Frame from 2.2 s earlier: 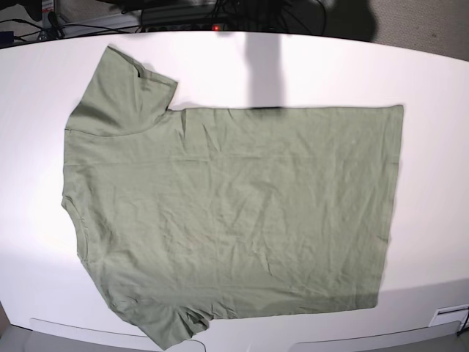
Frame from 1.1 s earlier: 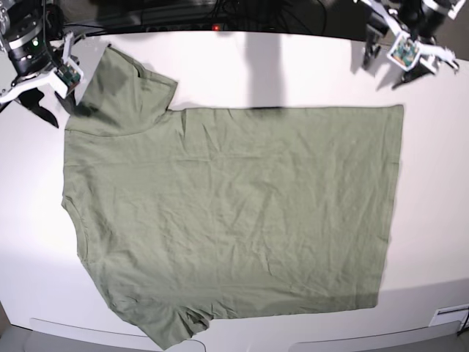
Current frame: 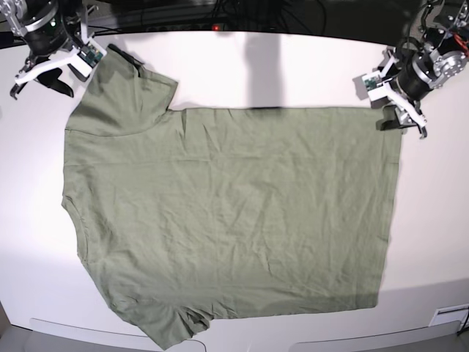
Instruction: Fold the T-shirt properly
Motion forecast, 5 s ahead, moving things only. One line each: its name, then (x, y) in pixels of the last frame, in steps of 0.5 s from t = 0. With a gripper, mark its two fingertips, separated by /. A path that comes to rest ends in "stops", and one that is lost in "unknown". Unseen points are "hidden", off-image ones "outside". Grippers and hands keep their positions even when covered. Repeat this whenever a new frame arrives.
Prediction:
robot's left gripper: (381, 115)/(375, 94) (388, 117)/(382, 98) (397, 104)/(393, 86) (383, 106)/(377, 91) (379, 98)/(378, 97) stops
robot's right gripper: (86, 72)/(74, 88) (96, 64)/(84, 80) (99, 61)/(88, 77) (100, 61)/(88, 77) (116, 50)/(92, 83) (135, 38)/(116, 68) (138, 36)/(122, 66) (103, 32)/(91, 61) (99, 31)/(92, 60) (100, 30)/(100, 45) (114, 35)/(112, 49)

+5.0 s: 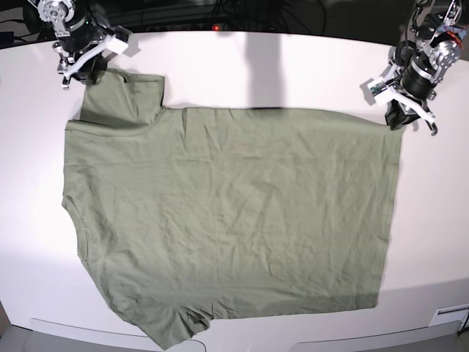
green T-shirt: (225, 205) (225, 203) (226, 201) (227, 200) (228, 205) (229, 218) (230, 232) (230, 240) (233, 244) (237, 248) (237, 247)
robot's left gripper: (378, 98)/(378, 97) (378, 98)/(378, 97) (382, 88)/(382, 87) (372, 93)/(371, 92) (373, 130)/(373, 129) (389, 178)/(389, 177) (392, 211)/(392, 210) (386, 206)/(385, 206) (397, 222)/(396, 222) (410, 230)/(409, 229) (387, 244)/(387, 244)
robot's right gripper: (114, 35)/(112, 49) (119, 37)/(118, 38) (125, 37)/(125, 38) (121, 81)/(120, 82) (121, 136)/(120, 137) (110, 196)/(109, 196) (102, 247)/(101, 248) (114, 246)/(113, 246) (114, 266)/(114, 266) (114, 266)/(113, 267) (129, 253)/(128, 253)

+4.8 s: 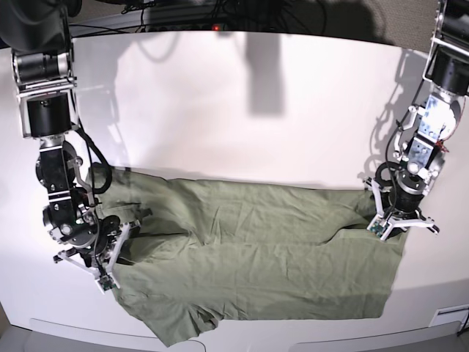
green T-shirt: (237, 247) (237, 247) (237, 247) (237, 247) (237, 247) (237, 247) (237, 246) (237, 245) (237, 243) (241, 214) (245, 183)
robot's left gripper: (382, 237)/(381, 236) (381, 237)/(380, 236) (378, 242)/(373, 238) (381, 241)/(375, 237) (381, 258)/(374, 253) (414, 264)/(405, 262) (364, 237)/(355, 234) (374, 213)/(366, 210) (372, 195)/(363, 192) (382, 154)/(373, 151) (385, 111)/(376, 107)
robot's right gripper: (117, 261)/(116, 261) (138, 255)/(137, 255) (151, 278)/(134, 285) (167, 258)/(145, 267) (178, 240)/(156, 247) (181, 235)/(159, 243) (183, 244)/(161, 254) (156, 202)/(134, 207) (156, 179)/(134, 184) (151, 138)/(129, 146) (155, 97)/(133, 107)

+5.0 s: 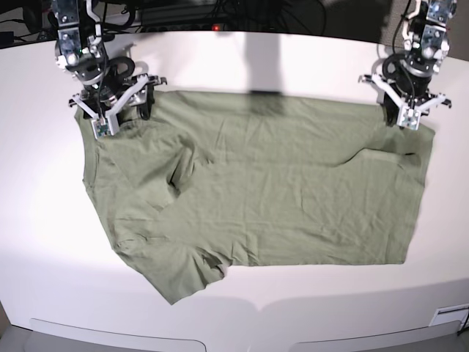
green T-shirt: (245, 183) (248, 158) (247, 138) (247, 138) (247, 138) (247, 139) (247, 139) (266, 137) (267, 136) (267, 138) (263, 141)
robot's left gripper: (385, 111)/(376, 107) (384, 68)/(375, 64) (389, 64)/(380, 60) (387, 65)/(378, 61) (386, 75)/(376, 71) (396, 84)/(387, 80) (402, 129)/(392, 125) (417, 125)/(408, 122) (411, 149)/(401, 146) (415, 134)/(406, 130) (413, 131)/(404, 127)
robot's right gripper: (155, 97)/(133, 107) (155, 72)/(132, 82) (153, 41)/(130, 53) (148, 58)/(124, 70) (148, 67)/(123, 80) (148, 75)/(123, 88) (148, 76)/(123, 89) (148, 82)/(123, 95) (163, 88)/(138, 101) (167, 76)/(143, 87) (161, 84)/(137, 95)

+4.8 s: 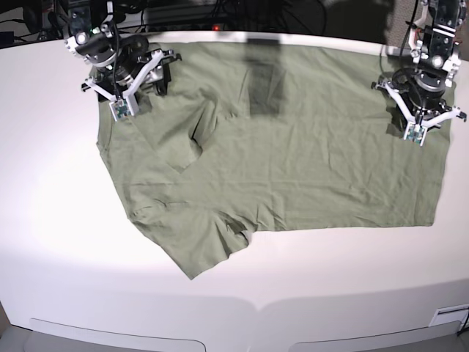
green T-shirt: (268, 142) (255, 140) (245, 139) stops
robot's left gripper: (413, 134)/(404, 130) (413, 131)/(404, 128) (413, 131)/(404, 128) (418, 173)/(409, 170) (422, 184)/(411, 181) (432, 187)/(401, 177) (418, 183)/(387, 174) (409, 225)/(379, 213) (429, 222)/(407, 221) (420, 203)/(398, 203) (392, 202)/(371, 204)
robot's right gripper: (164, 80)/(140, 91) (152, 86)/(128, 96) (132, 88)/(108, 95) (133, 124)/(106, 132) (133, 128)/(106, 137) (137, 123)/(102, 134) (137, 119)/(102, 130) (150, 160)/(116, 173) (159, 185)/(125, 198) (166, 182)/(133, 197) (168, 181)/(136, 197)

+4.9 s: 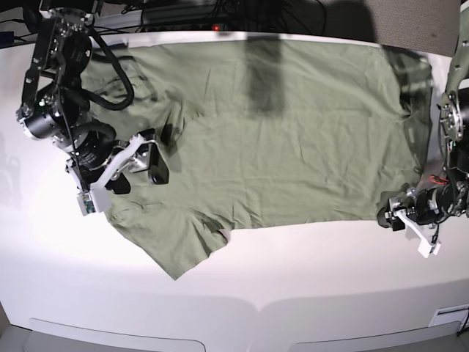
robot's left gripper: (394, 206)/(373, 207) (401, 199)/(381, 202) (427, 207)/(406, 209) (409, 181)/(393, 189) (409, 195)/(391, 204) (407, 200)/(388, 207) (408, 206)/(390, 214) (403, 215)/(400, 216) (403, 220)/(403, 220) stops
robot's right gripper: (167, 182)/(135, 197) (169, 180)/(136, 197) (168, 179)/(136, 195) (168, 179)/(136, 195) (168, 179)/(136, 195) (168, 179)/(136, 195) (168, 179)/(136, 195) (168, 177)/(136, 193) (168, 189)/(135, 205) (134, 211)/(102, 218) (131, 248)/(104, 246)

